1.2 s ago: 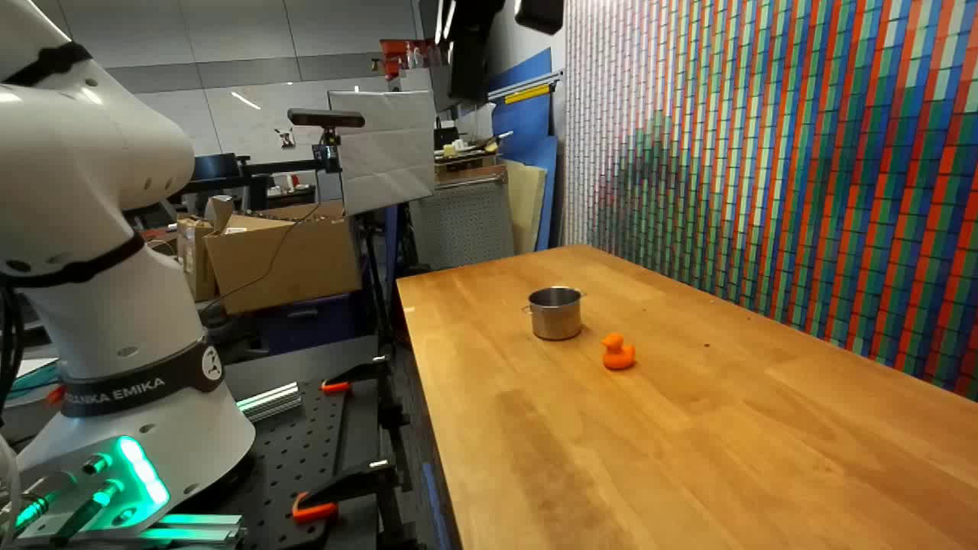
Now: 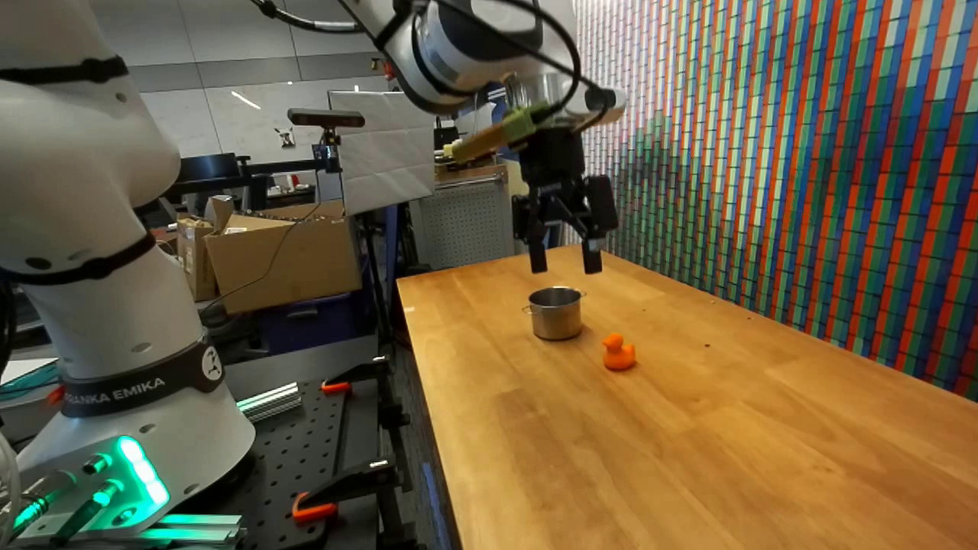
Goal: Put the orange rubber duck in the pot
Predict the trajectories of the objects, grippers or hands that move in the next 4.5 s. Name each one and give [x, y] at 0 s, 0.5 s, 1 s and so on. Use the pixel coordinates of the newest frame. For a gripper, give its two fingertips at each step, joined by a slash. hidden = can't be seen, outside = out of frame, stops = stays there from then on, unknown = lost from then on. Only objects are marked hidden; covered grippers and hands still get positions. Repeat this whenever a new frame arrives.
orange rubber duck: [617, 353] [617, 353] [617, 353] [613, 354] [606, 335] [579, 304] [555, 284] [549, 283] hidden hidden
gripper: [593, 271]/[542, 272] [623, 339]/[578, 329] [644, 358]/[605, 342] [625, 364]/[610, 354] [625, 361]/[610, 349] [589, 304]/[576, 294] [563, 297]/[550, 288] [564, 291]/[546, 279] [607, 283]/[567, 271] [653, 230]/[595, 232]

